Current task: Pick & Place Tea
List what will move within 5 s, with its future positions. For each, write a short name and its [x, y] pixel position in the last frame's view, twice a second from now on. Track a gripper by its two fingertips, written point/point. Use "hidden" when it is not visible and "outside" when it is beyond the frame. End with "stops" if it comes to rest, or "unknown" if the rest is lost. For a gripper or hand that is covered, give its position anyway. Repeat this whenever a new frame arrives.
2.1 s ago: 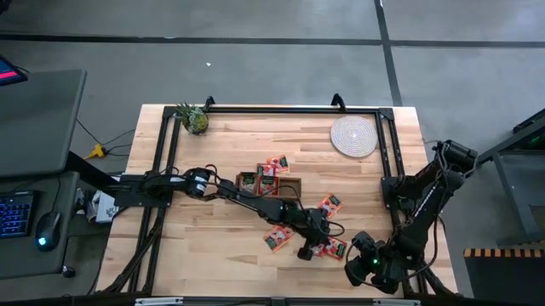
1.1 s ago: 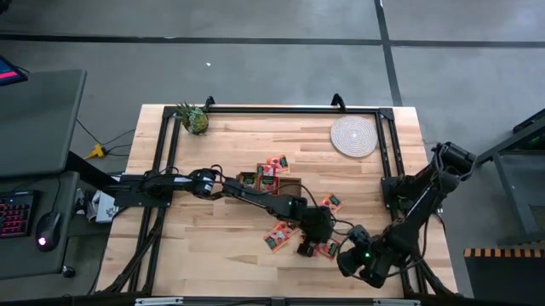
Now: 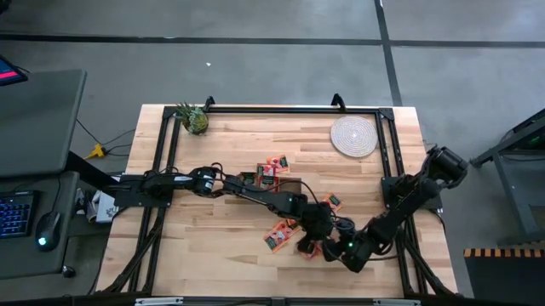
orange tea packet: hidden hidden hidden hidden [333, 237] [325, 220] [315, 199] [306, 180] [304, 178] [305, 179] hidden
robot's left gripper: [321, 238]/[321, 238] [321, 239]/[321, 239] [324, 236]/[324, 236] [324, 229]/[324, 229] [313, 209]/[313, 209] [298, 189]/[298, 189] [294, 169]/[294, 169] [287, 174]/[287, 174] [295, 167]/[294, 174] [301, 176]/[302, 186] [305, 176]/[306, 187]
robot's right gripper: [323, 247]/[331, 244] [327, 244]/[329, 244] [330, 246]/[330, 246] [337, 246]/[337, 246] [340, 245]/[340, 244] [340, 210]/[340, 210] [332, 179]/[332, 179] [316, 174]/[316, 174] stops

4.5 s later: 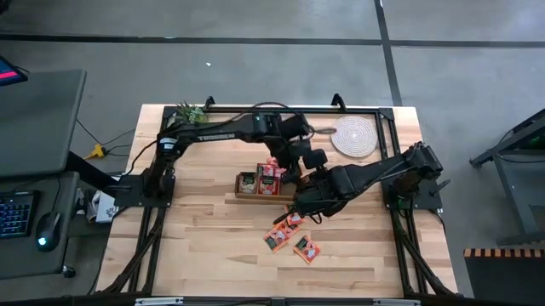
orange tea packet: [305, 179] hidden hidden hidden hidden [310, 173] [307, 156] [299, 134] [285, 139] [274, 150] [270, 162]
robot's left gripper: [301, 176]/[302, 186] [305, 176]/[306, 187] [308, 174]/[309, 185] [314, 174]/[314, 181] [314, 179]/[314, 179] [310, 175]/[310, 175] [313, 155]/[313, 155] [301, 120]/[301, 120] [289, 128]/[289, 128] [275, 147]/[275, 147] [267, 161]/[267, 161]
robot's right gripper: [316, 175]/[316, 175] [317, 176]/[317, 176] [317, 177]/[317, 177] [320, 179]/[320, 179] [320, 182]/[320, 182] [329, 178]/[330, 174] [348, 168]/[352, 161] [346, 181]/[350, 174] [340, 185]/[343, 179] stops

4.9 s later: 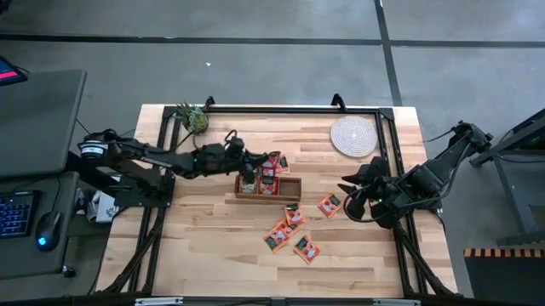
orange tea packet: [270, 160] [270, 170] [269, 177] [269, 181] [269, 184] stops
robot's left gripper: [269, 158]/[269, 158] [269, 170]/[269, 170] [269, 173]/[269, 173] [269, 178]/[269, 178] [269, 182]/[269, 183] [271, 179]/[273, 183] [275, 174]/[278, 179] [274, 173]/[276, 180] [268, 172]/[270, 178] stops

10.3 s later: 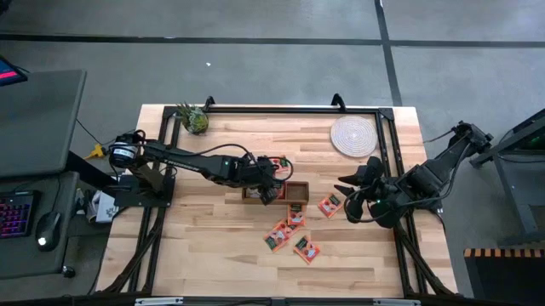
robot's left gripper: [269, 173]/[274, 181] [262, 156]/[267, 162] [257, 143]/[262, 149] [254, 129]/[258, 135] [253, 141]/[256, 146] [255, 148]/[257, 152] stops
robot's right gripper: [334, 185]/[338, 179] [325, 174]/[328, 170] [310, 144]/[314, 140] [293, 144]/[297, 142] [287, 152]/[292, 151] [282, 159]/[291, 157] [281, 160]/[290, 158] [277, 163]/[285, 161] [276, 165]/[284, 163] [281, 163]/[281, 163] [279, 160]/[279, 160]

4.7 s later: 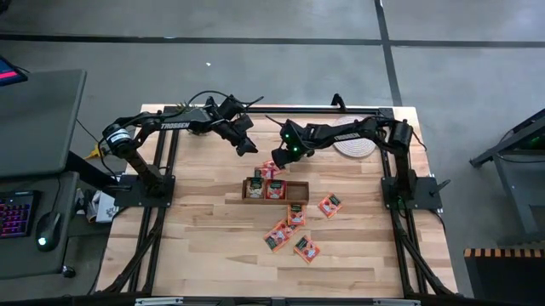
orange tea packet: [273, 165] [273, 162] [280, 152] hidden hidden hidden hidden hidden hidden hidden hidden
robot's right gripper: [281, 162]/[281, 162] [279, 156]/[279, 156] [282, 143]/[282, 143] [285, 139]/[285, 139] [289, 153]/[289, 153] [290, 169]/[290, 169] [296, 186]/[296, 186] stops

